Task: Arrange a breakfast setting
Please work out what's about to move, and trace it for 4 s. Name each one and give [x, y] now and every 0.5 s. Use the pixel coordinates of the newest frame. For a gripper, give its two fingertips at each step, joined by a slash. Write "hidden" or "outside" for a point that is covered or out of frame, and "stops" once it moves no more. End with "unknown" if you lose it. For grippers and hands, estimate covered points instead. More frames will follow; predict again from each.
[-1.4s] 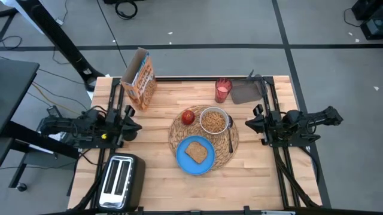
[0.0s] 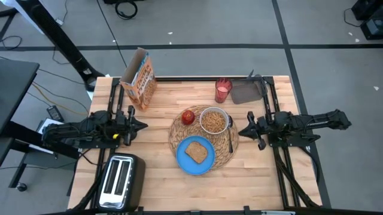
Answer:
robot's left gripper: [149, 125]/[148, 126] [149, 127]/[149, 128] [149, 128]/[149, 129] [149, 128]/[149, 129] [149, 126]/[149, 126] [148, 132]/[148, 133] stops
robot's right gripper: [238, 135]/[238, 134] [237, 122]/[237, 121] [239, 125]/[239, 125] stops

